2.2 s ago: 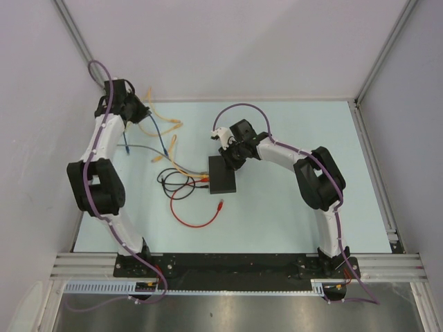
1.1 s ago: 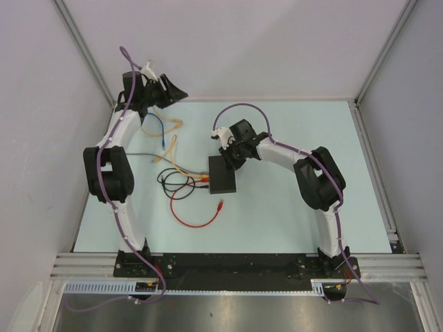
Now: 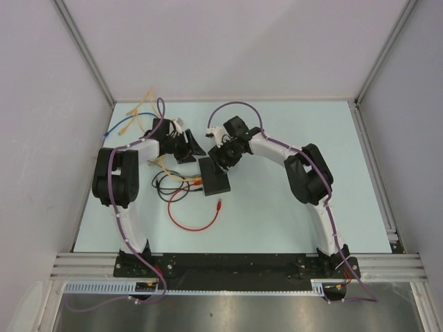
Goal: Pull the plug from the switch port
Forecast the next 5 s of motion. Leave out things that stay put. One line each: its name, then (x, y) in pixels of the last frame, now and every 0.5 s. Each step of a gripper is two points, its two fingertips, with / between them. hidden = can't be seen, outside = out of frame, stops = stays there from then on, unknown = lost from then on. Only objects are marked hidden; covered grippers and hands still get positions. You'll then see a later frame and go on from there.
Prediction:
grey ethernet cable: (144, 162) (143, 163) (143, 163) (143, 163) (143, 164) (143, 165) (143, 167) (143, 169) stops
robot's left gripper: (197, 160)/(205, 154) (187, 155)/(194, 153) (190, 168)/(195, 167) (194, 174)/(199, 173) (196, 176)/(199, 176) (198, 176)/(199, 176) (199, 175)/(199, 175) (197, 173)/(199, 173) (199, 176)/(201, 176) stops
robot's right gripper: (216, 174)/(224, 166) (223, 159)/(225, 157) (214, 170)/(214, 170) stops

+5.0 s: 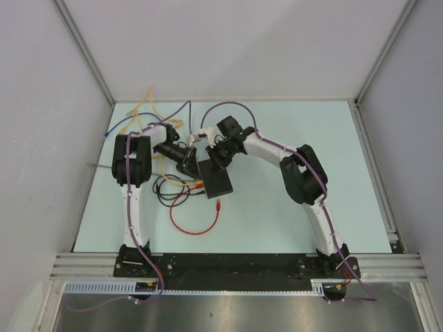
grey ethernet cable: (144, 172) (144, 172) (143, 171) (142, 169) (142, 157) (142, 157) (142, 157) (142, 157) (142, 157) (142, 156) (148, 143)
robot's left gripper: (201, 179)/(202, 179) (201, 179)/(201, 179) (201, 174)/(201, 174) (197, 179)/(197, 179) (199, 156)/(199, 156) (200, 104)/(208, 107) (133, 113)/(150, 104) (146, 147)/(159, 137) (153, 154)/(163, 144) (156, 159)/(163, 152) (163, 144)/(163, 144)

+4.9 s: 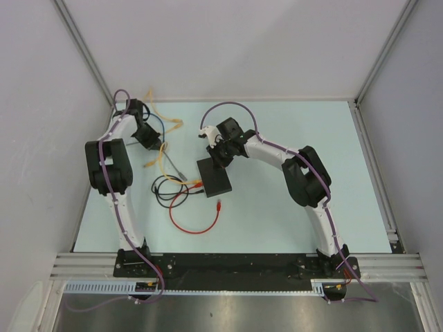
grey ethernet cable: (145, 149) (166, 115) (167, 120) (168, 125) (169, 129) stops
yellow ethernet cable: (167, 167) (178, 161) (176, 162) stops
robot's left gripper: (162, 149)/(162, 149) (178, 116)/(179, 115) (177, 109)/(184, 103) (202, 137)/(206, 135) (201, 141)/(205, 139) (205, 136)/(209, 135) (197, 142)/(203, 143) (195, 166)/(200, 166) (196, 177)/(201, 176) (198, 181)/(202, 180) (198, 181)/(201, 180)
robot's right gripper: (215, 168)/(215, 168) (215, 167)/(215, 167) (215, 167)/(215, 167) (218, 171)/(218, 171) (218, 177)/(218, 177) (226, 174)/(226, 174) (219, 157)/(219, 157) (218, 168)/(218, 168) (215, 173)/(215, 173) stops

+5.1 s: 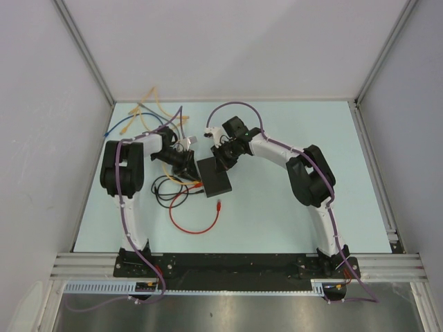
black network switch: (214, 176) (215, 173) (216, 171) (215, 169) (215, 169) (215, 169) (215, 169) (215, 169) (218, 169) (223, 169) (223, 169)
yellow ethernet cable: (174, 163) (174, 160) (175, 158) (174, 155) (171, 145) (169, 133) (168, 136) (166, 139) stops
red ethernet cable: (192, 210) (193, 207) (194, 205) (194, 204) (194, 204) (194, 204) (194, 204) (194, 204) (193, 201) (192, 194) (192, 194)
coiled black cable: (173, 191) (172, 189) (174, 189) (174, 187) (174, 187) (174, 187) (174, 187) (174, 187) (175, 185) (176, 181) (176, 181)
robot's left gripper: (199, 181)/(201, 181) (199, 177)/(199, 177) (202, 175)/(203, 174) (199, 174)/(199, 173) (193, 167)/(193, 167) (194, 133)/(194, 133) (186, 125)/(192, 127) (195, 168)/(195, 168) (207, 162)/(207, 162) (207, 152)/(211, 152) (205, 163)/(209, 162)

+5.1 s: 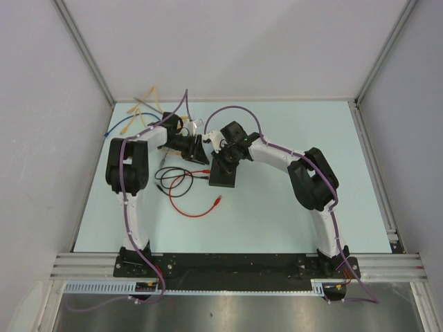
black network switch: (223, 169) (223, 169) (223, 169) (223, 169) (224, 170) (224, 172) (223, 176) stops
red ethernet cable: (192, 194) (192, 195) (192, 195) (192, 196) (193, 198) (197, 203) (203, 211) (207, 213) stops
coiled black cable: (176, 181) (176, 181) (176, 181) (177, 181) (177, 181) (178, 184) (180, 190) (182, 194) stops
robot's left gripper: (205, 163)/(209, 163) (207, 169)/(209, 169) (208, 170)/(210, 170) (209, 172)/(211, 172) (210, 173)/(210, 173) (210, 176)/(210, 176) (210, 179)/(210, 179) (207, 186)/(209, 184) (212, 186)/(214, 185) stops

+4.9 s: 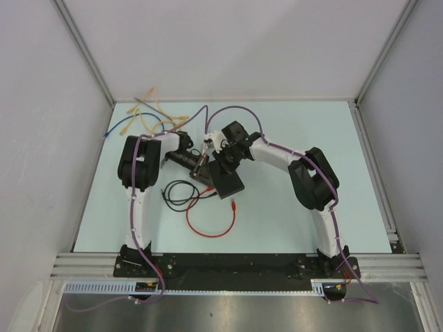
red ethernet cable: (208, 214) (211, 218) (201, 213) (187, 203) (175, 192) (176, 188) (180, 192) stops
robot's left gripper: (214, 187)/(214, 187) (211, 190)/(211, 190) (205, 180)/(205, 180) (185, 175)/(185, 175) (175, 159)/(175, 159) (174, 134)/(181, 140) (199, 175)/(204, 177) (210, 182)/(214, 182) (215, 176)/(219, 175) (215, 181)/(218, 180) (220, 189)/(223, 188)

